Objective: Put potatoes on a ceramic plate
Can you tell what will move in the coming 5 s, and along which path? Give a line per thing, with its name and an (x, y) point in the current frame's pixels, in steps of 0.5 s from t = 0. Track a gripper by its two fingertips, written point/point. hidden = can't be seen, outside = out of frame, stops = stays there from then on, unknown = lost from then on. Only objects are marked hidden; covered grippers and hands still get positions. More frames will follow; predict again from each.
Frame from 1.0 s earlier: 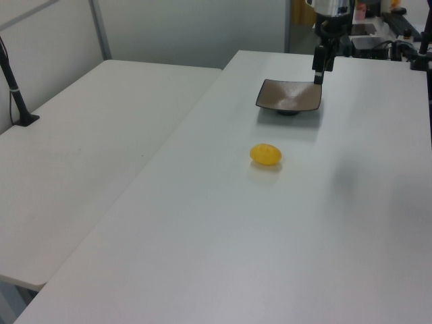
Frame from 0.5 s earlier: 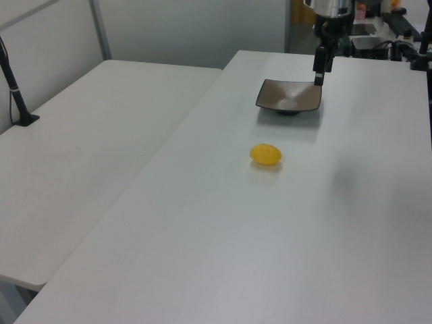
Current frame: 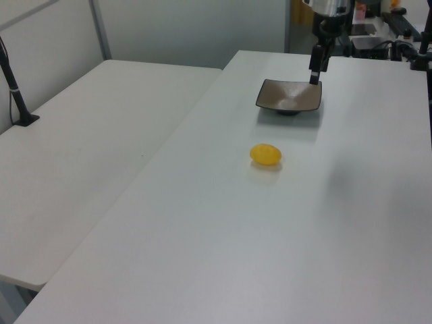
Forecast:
yellow potato: (265, 155) (265, 155) (265, 155) (265, 155) (265, 154) (264, 153) (268, 133) (282, 107) (294, 95) (300, 91) (295, 90)
gripper: (323, 73)/(314, 84) (301, 93)/(288, 104) (287, 122)/(274, 133) (281, 136)/(268, 148) (277, 148)/(263, 160) (273, 152)/(264, 161) (272, 133)/(264, 141) (289, 104)/(285, 114) (298, 93)/(295, 102) (308, 86)/(304, 96) (307, 83)/(300, 97)

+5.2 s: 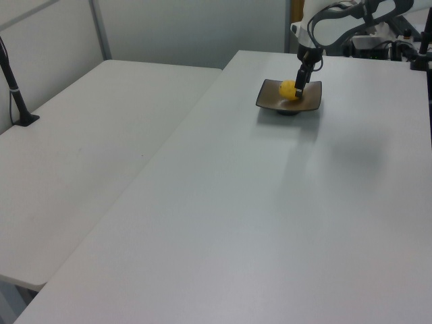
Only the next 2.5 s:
yellow potato: (290, 90) (295, 100) stops
gripper: (306, 83)/(299, 96) (310, 81)/(300, 94) (318, 84)/(308, 96) (319, 92)/(310, 106) (331, 83)/(322, 97) (337, 64)/(326, 76)

